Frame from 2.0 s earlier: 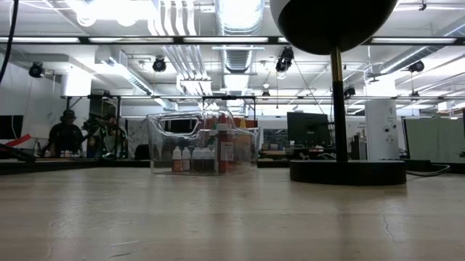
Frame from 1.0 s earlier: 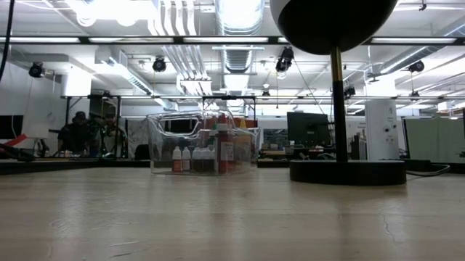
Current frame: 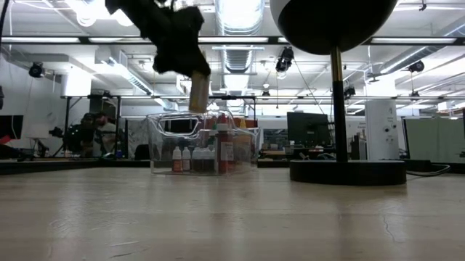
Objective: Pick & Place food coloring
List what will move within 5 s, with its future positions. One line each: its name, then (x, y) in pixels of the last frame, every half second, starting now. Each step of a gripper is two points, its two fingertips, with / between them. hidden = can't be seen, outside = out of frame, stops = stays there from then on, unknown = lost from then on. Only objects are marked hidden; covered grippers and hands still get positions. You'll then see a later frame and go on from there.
yellow food coloring bottle: (200, 83) (199, 109) (199, 125) (200, 135) (201, 144) stops
robot's left gripper: (205, 78)/(209, 73) (202, 110)/(205, 106) (207, 126)/(211, 123) (210, 138)/(214, 136) (206, 134)/(213, 128) (201, 84)/(205, 65) (179, 26)/outside (145, 7)/outside (115, 9)/outside (115, 16)/outside (114, 24)/outside

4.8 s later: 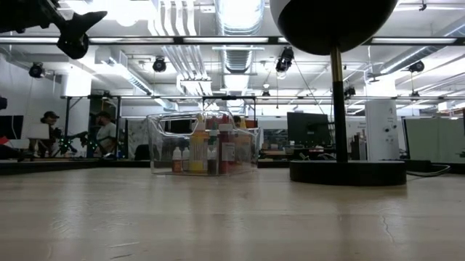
robot's left gripper: (114, 18)/outside (114, 24)/outside (114, 24)/outside (114, 26)/outside (112, 27)/outside (107, 50)/(96, 15) (109, 49)/(96, 16) (120, 52)/(105, 22) (124, 59)/(109, 31) (126, 90)/(119, 66) (126, 100)/(120, 77)
robot's right gripper: outside outside outside outside outside outside outside/(415, 30) outside/(418, 63) (443, 24)/(406, 66) (413, 41)/(394, 74) (400, 49)/(390, 80)

